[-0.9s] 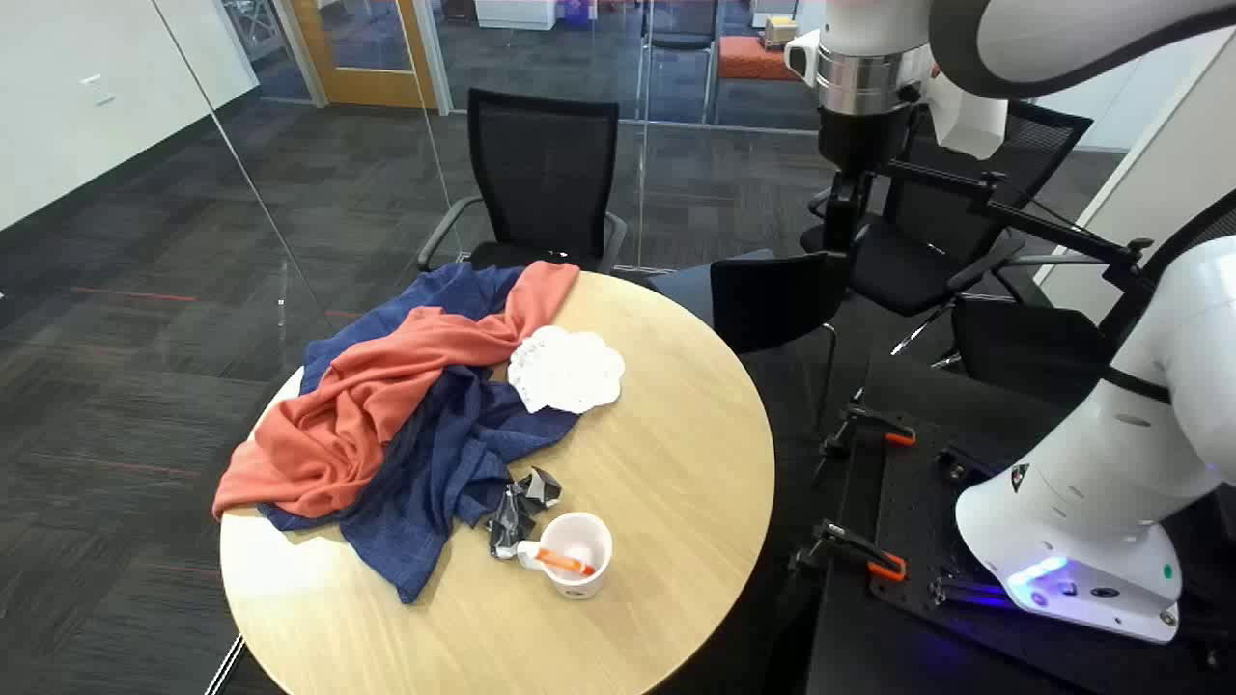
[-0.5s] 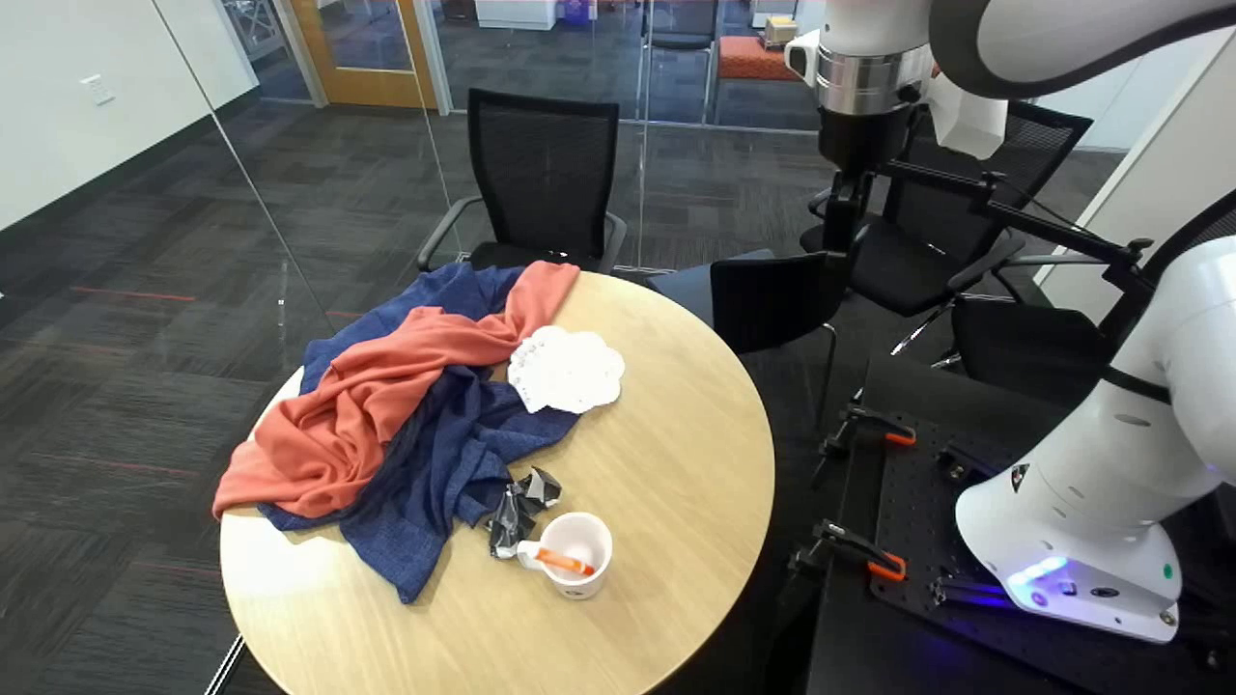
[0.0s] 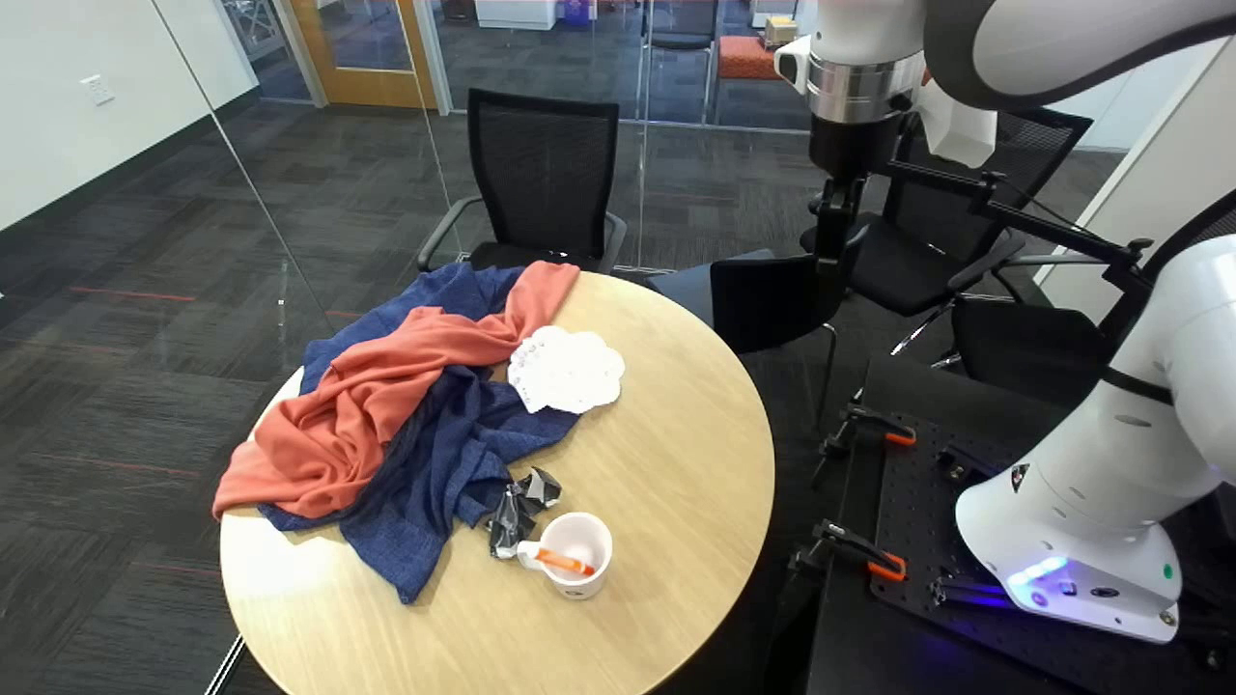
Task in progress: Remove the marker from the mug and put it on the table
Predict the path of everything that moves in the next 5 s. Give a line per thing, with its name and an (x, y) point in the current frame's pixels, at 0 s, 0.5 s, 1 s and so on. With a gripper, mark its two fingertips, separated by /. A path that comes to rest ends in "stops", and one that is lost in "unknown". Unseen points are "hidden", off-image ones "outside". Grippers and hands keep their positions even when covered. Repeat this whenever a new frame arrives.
gripper: (839, 218)/(826, 269) (783, 271)/(778, 328) (720, 345)/(715, 406) (660, 394)/(649, 460) (631, 409)/(615, 473) (633, 405)/(619, 471) (610, 448)/(598, 516) (575, 481)/(566, 550) (551, 505)/(543, 575) (538, 517)/(528, 583) (536, 535)/(531, 562)

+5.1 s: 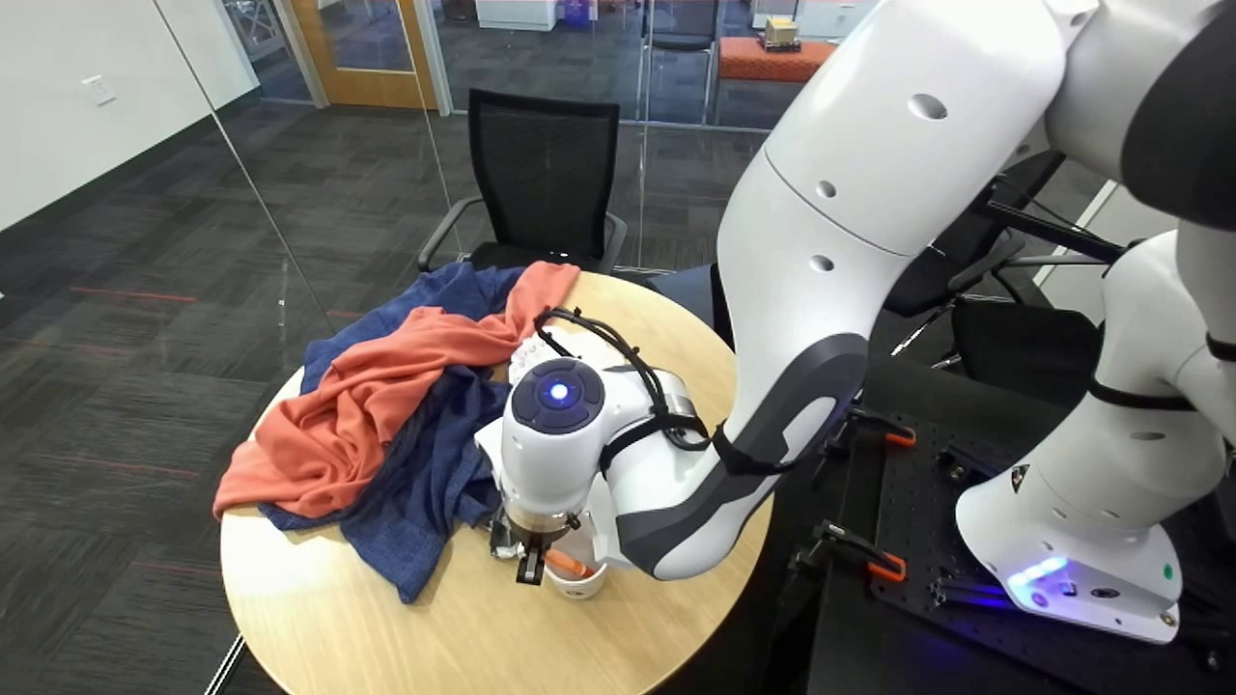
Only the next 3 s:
orange marker: (558, 558) (563, 519) (568, 481) (609, 399) (643, 390) (658, 430) (655, 454)
gripper: (536, 539)/(533, 555) (529, 527)/(526, 541) (541, 457)/(536, 471) (587, 375)/(581, 387) (624, 371)/(619, 380) (638, 407)/(633, 416) (636, 430)/(631, 439)

